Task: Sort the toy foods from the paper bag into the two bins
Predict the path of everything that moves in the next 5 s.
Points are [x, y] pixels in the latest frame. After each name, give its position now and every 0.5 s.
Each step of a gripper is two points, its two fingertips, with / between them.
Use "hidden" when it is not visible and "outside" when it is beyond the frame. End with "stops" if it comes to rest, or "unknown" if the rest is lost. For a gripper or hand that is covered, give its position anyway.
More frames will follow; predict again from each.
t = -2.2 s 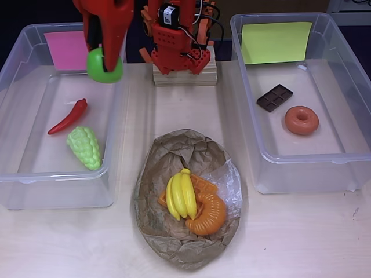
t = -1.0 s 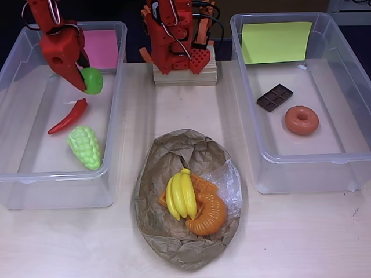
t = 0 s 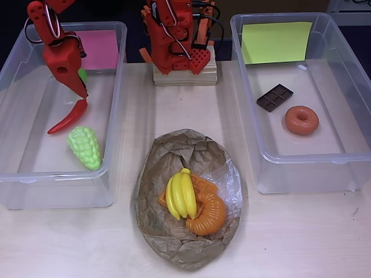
green toy apple: [76, 76] [90, 72] [107, 72] [91, 75] [100, 75] [88, 73] [84, 72] [92, 73] [99, 74] [95, 74] [92, 74]
yellow toy banana bunch: [181, 195] [181, 195] [181, 195] [181, 195] [181, 195] [181, 195] [189, 188] [185, 176] [171, 159] [132, 127] [94, 95]
gripper: [85, 93]/[87, 65] [71, 84]/[62, 57] [115, 98]/[79, 79] [178, 136]/[132, 131] [206, 173]/[164, 177] [209, 188]/[170, 194] [203, 185]/[176, 185] [197, 176]/[187, 175] [182, 148]/[171, 148] [114, 87]/[103, 84] [89, 79]/[78, 73]

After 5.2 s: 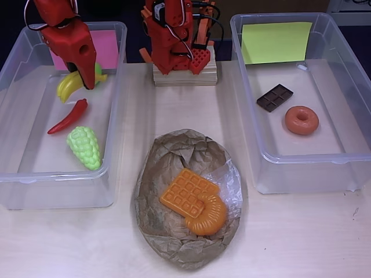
green toy apple: [90, 74] [95, 76] [97, 77] [97, 77] [97, 77] [98, 76] [101, 75] [105, 75] [108, 74] [111, 75] [112, 78]
yellow toy banana bunch: [78, 83] [87, 95] [91, 99] [90, 98] stops
toy croissant: [208, 215] [208, 215] [208, 215] [208, 215] [208, 215] [208, 215] [208, 215] [210, 218] [212, 221] [211, 222] [208, 220]
gripper: [92, 86]/[84, 79] [100, 97]/[95, 92] [107, 105]/[92, 91] [94, 104]/[68, 88] [97, 105]/[46, 95] [171, 142]/[123, 144] [218, 193]/[180, 196] [232, 211]/[201, 212] [233, 213]/[213, 213] [236, 221]/[215, 221] [235, 219]/[205, 218]

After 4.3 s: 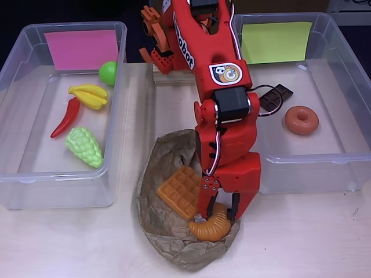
toy croissant: [213, 223] [209, 221] [205, 217] [207, 216] [200, 209] [199, 190] [234, 128] [268, 67] [291, 79] [296, 116] [297, 131]
gripper: [234, 219]/[217, 219] [236, 220]/[212, 219] [236, 219]/[196, 219] [234, 219]/[203, 219] [232, 216]/[220, 216] [207, 192]/[194, 192] [227, 119]/[213, 118] [280, 75]/[268, 73] [306, 78]/[295, 75] [312, 124]/[301, 121] [311, 143]/[300, 141]

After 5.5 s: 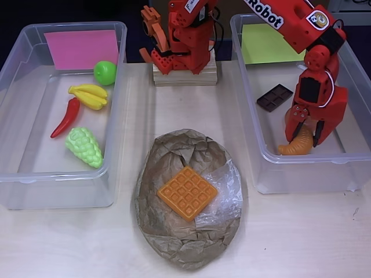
toy croissant: [298, 140] [290, 143] stops
toy waffle: [187, 193] [187, 193] [187, 193] [187, 193] [187, 193] [187, 193] [187, 193] [188, 194] [189, 194] [188, 192] [195, 161]
gripper: [312, 146]/[299, 144] [318, 143]/[289, 139] [324, 112]/[305, 109] [298, 88]/[284, 88] [232, 139]/[213, 143] [208, 160]/[185, 177] [202, 161]/[175, 180] [207, 166]/[172, 196] [208, 172]/[176, 204] [206, 176]/[177, 206] [198, 170]/[166, 199]

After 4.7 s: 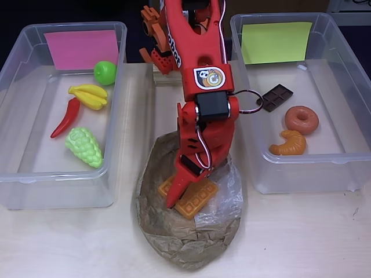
toy waffle: [188, 191] [199, 142] [211, 93] [262, 46] [287, 41] [292, 45] [295, 49] [295, 55] [291, 63] [287, 72] [286, 76]
gripper: [205, 175]/[176, 204] [195, 162]/[159, 192] [222, 97]/[175, 115] [284, 45]/[241, 54] [308, 47]/[268, 46] [313, 54]/[277, 55] [315, 55]/[281, 58] [317, 56]/[279, 58] [317, 47]/[274, 48] [315, 39]/[269, 35] [284, 63]/[276, 64]

